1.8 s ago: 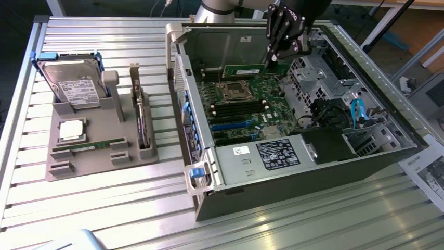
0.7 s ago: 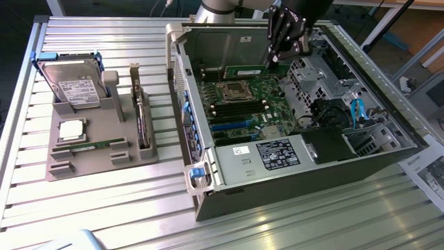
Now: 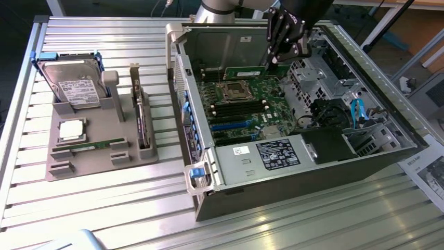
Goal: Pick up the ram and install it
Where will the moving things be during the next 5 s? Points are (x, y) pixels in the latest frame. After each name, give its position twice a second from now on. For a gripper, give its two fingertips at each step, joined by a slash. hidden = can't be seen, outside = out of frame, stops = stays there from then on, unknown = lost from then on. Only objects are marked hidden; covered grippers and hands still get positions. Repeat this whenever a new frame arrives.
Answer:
green RAM stick: (255, 72) (255, 72) (255, 71) (253, 68) (252, 65) (249, 62) (249, 61) (248, 60) (247, 61) (246, 63) (245, 66)
black robot gripper: (269, 69)/(268, 67) (269, 69)/(268, 67) (269, 69)/(267, 66) (267, 66)/(266, 64) (265, 63)/(263, 60) (262, 60)/(261, 57) (261, 59)/(260, 56) (260, 58)/(259, 55) (260, 58)/(258, 56) (259, 61)/(257, 58) (258, 64)/(256, 61)

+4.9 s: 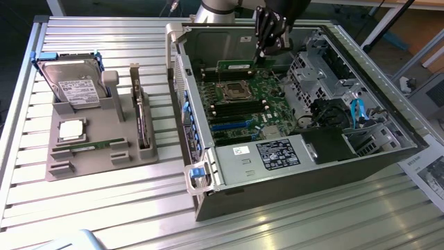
green RAM stick: (246, 65) (244, 69) (243, 73) (242, 77) (241, 81) (240, 84) (239, 86) (238, 89) (239, 90) stops
black robot gripper: (258, 63)/(257, 60) (256, 67)/(255, 64) (255, 71)/(253, 68) (253, 75)/(252, 72) (252, 78)/(251, 76) (251, 81)/(250, 79) (250, 84)/(249, 81) (249, 87)/(248, 84) (250, 88)/(249, 85) stops

